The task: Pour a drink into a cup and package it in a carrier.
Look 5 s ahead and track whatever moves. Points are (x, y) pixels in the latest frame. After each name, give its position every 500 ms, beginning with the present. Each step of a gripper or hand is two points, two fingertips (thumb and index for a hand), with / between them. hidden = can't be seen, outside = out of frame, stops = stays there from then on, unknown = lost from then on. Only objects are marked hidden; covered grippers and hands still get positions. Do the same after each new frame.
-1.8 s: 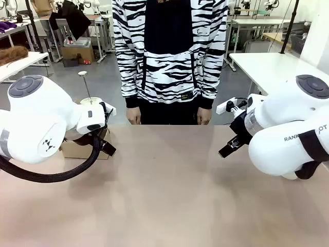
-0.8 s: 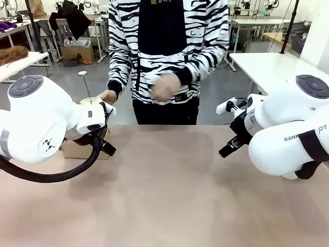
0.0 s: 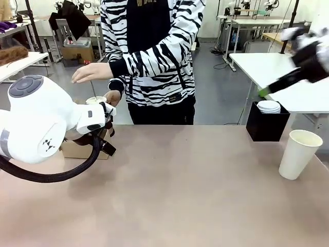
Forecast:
glass French press: (99, 117) (99, 117) (99, 117) (99, 117) (100, 115) (102, 111) (102, 93) (101, 69) (100, 57) (99, 60) (98, 64)
white paper cup: (299, 154) (299, 154) (299, 154) (299, 154) (299, 154) (299, 154) (299, 154) (299, 154) (299, 154) (295, 154) (291, 153)
hand on the left: (105, 98)/(103, 105) (106, 98)/(105, 105) (106, 98)/(105, 105) (107, 99)/(105, 106) (107, 98)/(105, 104) (107, 94)/(105, 101) (106, 77)/(103, 83) (106, 53)/(103, 60) (105, 41)/(102, 48) (104, 44)/(101, 51) (104, 47)/(100, 54)
hand on the right: (81, 79)/(72, 79) (83, 88)/(75, 90) (85, 93)/(77, 96) (87, 97)/(78, 99) (89, 97)/(80, 99) (92, 92)/(83, 93) (94, 75)/(85, 74) (93, 47)/(84, 46) (92, 32)/(83, 31) (91, 36)/(82, 35) (90, 40)/(81, 39)
robot's right gripper: (277, 86)/(262, 93) (312, 93)/(306, 100) (304, 90)/(297, 97) outside outside outside (322, 145)/(326, 158) (316, 147)/(321, 160) (311, 149)/(316, 161) (301, 149)/(305, 161) (288, 147)/(291, 157)

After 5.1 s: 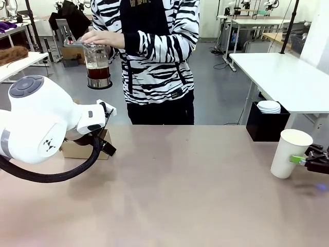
glass French press: (98, 65) (112, 62) (125, 57) (139, 53) (149, 53) (159, 59) (167, 67) (176, 77) (182, 84) stops
white paper cup: (290, 153) (289, 152) (288, 145) (272, 121) (225, 101) (205, 106) (202, 110) stops
hand on the left: (103, 48)/(100, 55) (114, 46)/(111, 53) (122, 41)/(120, 48) (131, 37)/(129, 45) (141, 36)/(139, 44) (152, 41)/(150, 49) (160, 49)/(159, 56) (172, 59)/(170, 67) (183, 64)/(179, 74) (189, 65)/(184, 74) (192, 64)/(186, 74)
hand on the right: (90, 41)/(81, 40) (106, 38)/(98, 37) (123, 31)/(115, 29) (140, 26)/(133, 24) (153, 27)/(147, 24) (159, 29)/(159, 33) (169, 37)/(171, 44) (180, 49)/(186, 56) (188, 55)/(195, 65) (190, 56)/(198, 70) (190, 56)/(200, 72)
robot's right gripper: (286, 147)/(288, 157) (278, 146)/(279, 155) (278, 146)/(279, 154) (268, 116)/(266, 121) (216, 92)/(209, 93) (201, 103)/(192, 105) (200, 106)/(191, 109) stops

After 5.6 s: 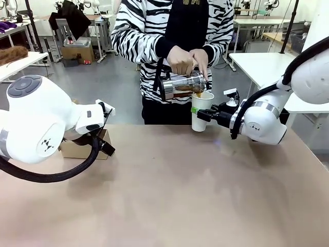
glass French press: (183, 85) (183, 85) (180, 88) (161, 93) (115, 109) (94, 117) stops
white plastic lid: hidden hidden hidden hidden hidden hidden hidden hidden hidden (234, 78) (203, 95)
hand on the left: (196, 64)/(189, 74) (196, 64)/(190, 74) (181, 69)/(177, 78) (154, 76)/(153, 84) (116, 90)/(115, 97) (96, 97)/(96, 104) (113, 122)/(108, 126) (141, 123)/(136, 128) (174, 113)/(178, 116) (188, 120)/(190, 129) (192, 120)/(193, 132)
hand on the right: (191, 57)/(202, 74) (191, 58)/(202, 75) (182, 57)/(190, 69) (158, 64)/(159, 69) (118, 83)/(113, 86) (108, 88)/(103, 93) (178, 105)/(180, 114) (245, 90)/(257, 90) (261, 96)/(270, 99) (226, 72)/(238, 82) (194, 90)/(202, 97)

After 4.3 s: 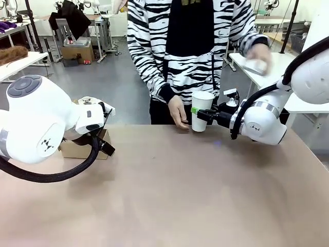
glass French press: (91, 117) (91, 117) (91, 117) (91, 117) (91, 117) (91, 117) (91, 117) (91, 117) (124, 105) (194, 81) (232, 68)
white paper cup: (202, 111) (202, 111) (201, 111) (201, 112) (201, 112) (201, 111) (201, 111) (201, 111) (212, 86) (236, 50) (240, 48)
white plastic lid: (255, 67) (203, 94) (203, 95) (203, 96) (204, 96) (204, 96) (204, 96) (204, 96) (216, 67) (243, 22) (247, 19)
hand on the left: (186, 120)/(189, 128) (191, 120)/(193, 132) (192, 120)/(193, 132) (193, 119)/(193, 131) (189, 117)/(189, 129) (170, 115)/(170, 125) (114, 112)/(114, 118) (94, 98)/(93, 104) (126, 85)/(122, 91) (187, 70)/(186, 77) (224, 57)/(223, 63)
hand on the right: (247, 61)/(263, 73) (194, 90)/(201, 96) (194, 91)/(203, 99) (193, 93)/(204, 102) (194, 88)/(204, 95) (196, 83)/(202, 89) (194, 103)/(196, 109) (191, 106)/(193, 111) (193, 98)/(193, 103) (196, 91)/(195, 97) outside
robot's right gripper: (200, 107)/(192, 110) (200, 107)/(192, 110) (200, 107)/(192, 110) (201, 108)/(192, 111) (200, 107)/(192, 110) (200, 107)/(192, 110) (200, 107)/(192, 110) (200, 107)/(192, 110) (210, 81)/(202, 84) (234, 43)/(225, 43) (237, 44)/(228, 43)

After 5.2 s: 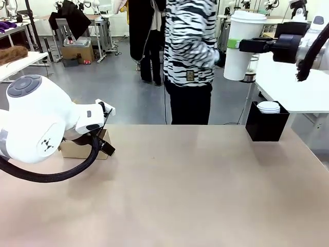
glass French press: (248, 63) (265, 58) (267, 53) (273, 50) (281, 52) (283, 54) stops
brown cardboard cup carrier: (84, 138) (84, 138) (84, 138) (84, 138) (84, 138) (84, 138) (84, 138) (83, 138) (89, 131) (95, 121) (109, 124)
white paper cup with lid: hidden hidden (68, 131) (68, 131) (68, 131) (68, 131) (68, 131) (67, 131) (71, 123) (77, 112) (90, 114)
hand on the left: (239, 51)/(238, 58) (258, 48)/(258, 55) (260, 44)/(260, 50) outside outside outside outside (187, 70)/(185, 74) (178, 70)/(175, 74) (167, 70)/(164, 74) (156, 72)/(153, 76)
hand on the right: outside outside outside outside outside outside outside (218, 67)/(218, 72) (214, 70)/(215, 74) (208, 74)/(210, 77) (202, 76)/(205, 79)
robot's left gripper: (112, 154)/(95, 143) (112, 154)/(95, 143) (112, 144)/(93, 135) (88, 101)/(66, 96) (85, 98)/(62, 95) (83, 109)/(69, 107) (79, 107)/(71, 106) (75, 108)/(74, 108) (76, 109)/(75, 109) (75, 89)/(75, 89) (107, 78)/(107, 78)

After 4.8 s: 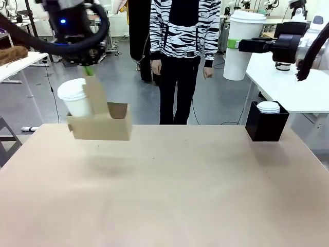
white paper cup: (242, 47) (242, 47) (242, 47) (242, 47) (242, 47) (242, 47) (228, 63) (214, 84) (200, 106) (199, 107) (198, 109)
white plastic lid: (248, 17) (248, 17) (248, 17) (248, 17) (248, 17) (248, 17) (233, 36) (218, 58) (203, 81) (201, 83) (200, 84)
brown cardboard cup carrier: (99, 115) (125, 137) (150, 158) (160, 169) (160, 171) stops
white paper cup with lid: (80, 105) (107, 128) (134, 151) (144, 161) (144, 164) (144, 167) stops
hand on the left: (160, 70)/(157, 74) (150, 75)/(148, 79) (141, 81)/(138, 84) (139, 87)/(136, 90) (142, 93)/(140, 97) (145, 99)/(143, 103) (145, 109)/(142, 113) (148, 113)/(146, 117) (153, 116)/(150, 120) (143, 122)/(140, 126) (136, 126)/(132, 130)
hand on the right: (205, 76)/(207, 79) (199, 77)/(201, 79) (193, 77)/(196, 80) (193, 82)/(196, 85) (197, 90)/(199, 93) (200, 98)/(203, 101) (197, 98)/(199, 101) (204, 107)/(207, 110) (215, 118)/(217, 121) (211, 120)/(214, 123) (209, 122)/(211, 126)
robot's left gripper: (89, 75)/(89, 75) (134, 95)/(134, 95) (161, 125)/(160, 124) (162, 139)/(161, 139) (163, 141)/(163, 141) (175, 140)/(151, 139) (174, 120)/(142, 120) (130, 102)/(102, 99) (87, 109)/(71, 98) (79, 117)/(68, 103) (76, 118)/(66, 105)
robot's right gripper: (237, 43)/(228, 43) (238, 43)/(228, 43) (238, 43)/(228, 43) (238, 43)/(228, 43) (238, 43)/(228, 43) (238, 43)/(228, 43) (225, 58)/(217, 59) (198, 90)/(196, 94) (191, 100)/(193, 107) (191, 101)/(193, 108) (185, 106)/(187, 114)

